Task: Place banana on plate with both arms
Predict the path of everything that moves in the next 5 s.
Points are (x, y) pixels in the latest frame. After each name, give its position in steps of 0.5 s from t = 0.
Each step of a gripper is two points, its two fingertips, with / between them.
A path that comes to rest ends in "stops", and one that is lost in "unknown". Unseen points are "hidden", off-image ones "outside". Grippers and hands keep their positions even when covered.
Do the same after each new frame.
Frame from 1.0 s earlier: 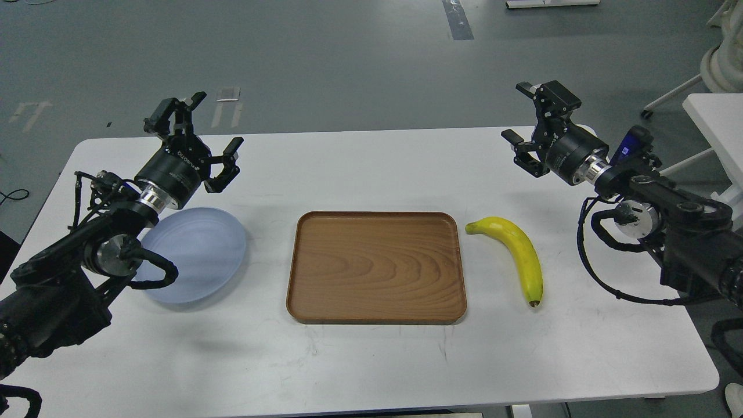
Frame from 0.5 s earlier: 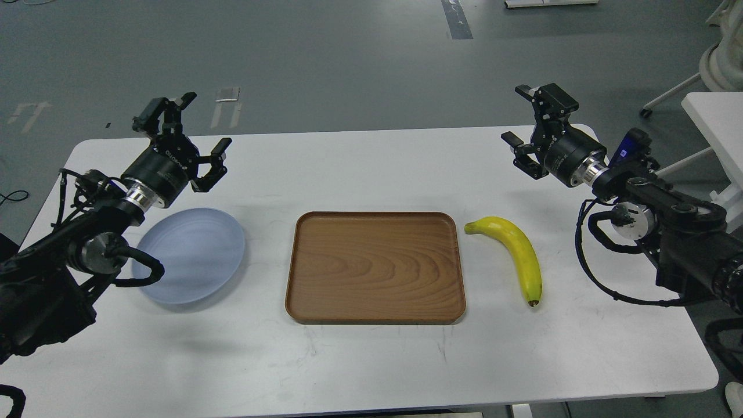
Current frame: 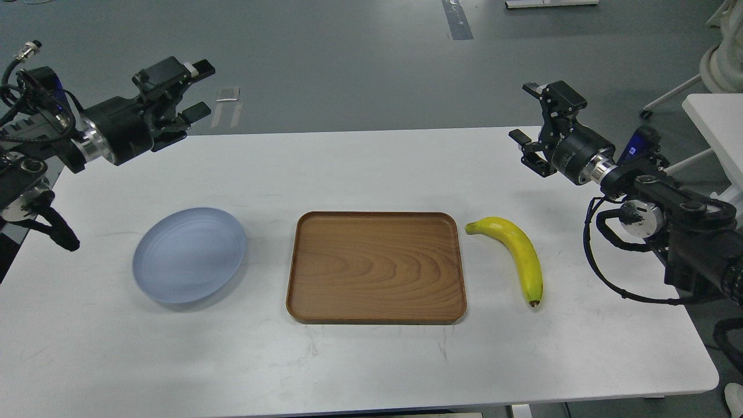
light blue plate: (190, 255) (190, 255) (190, 255) (199, 252) (242, 232) (286, 213) (355, 246) (371, 258) (375, 260) stops
robot's left gripper: (206, 68)/(200, 104) (171, 219)/(133, 215) (147, 253)/(111, 253) (137, 255)/(133, 255) (140, 243)/(140, 243) (235, 179)/(235, 179) (330, 213)/(330, 213) (336, 226)/(332, 225) (365, 200)/(332, 195) (207, 63)/(222, 109) (137, 100)/(171, 140)
robot's right gripper: (529, 87)/(514, 131) (523, 94)/(511, 137) (523, 95)/(511, 138) (524, 95)/(511, 139) (524, 96)/(511, 139) (530, 91)/(517, 134) (553, 84)/(538, 128) (570, 80)/(554, 125) (569, 81)/(553, 126) (560, 74)/(550, 119) (518, 176)/(550, 179)

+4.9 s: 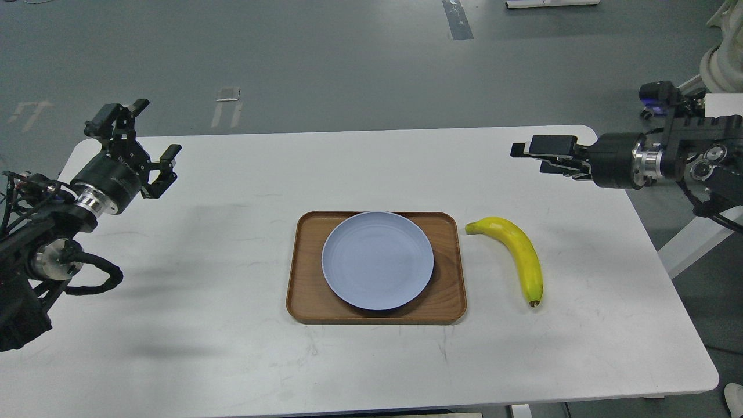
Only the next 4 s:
yellow banana: (515, 252) (515, 252) (515, 252) (516, 252) (515, 243) (482, 201) (439, 220) (397, 239) (373, 250)
robot's right gripper: (515, 159)/(544, 171) (504, 230)/(535, 212) (510, 257)/(541, 235) (515, 269)/(524, 263) (525, 243)/(527, 242) (463, 211)/(466, 209) (395, 248)/(399, 244) (371, 251)/(401, 231) (394, 149)/(424, 163)

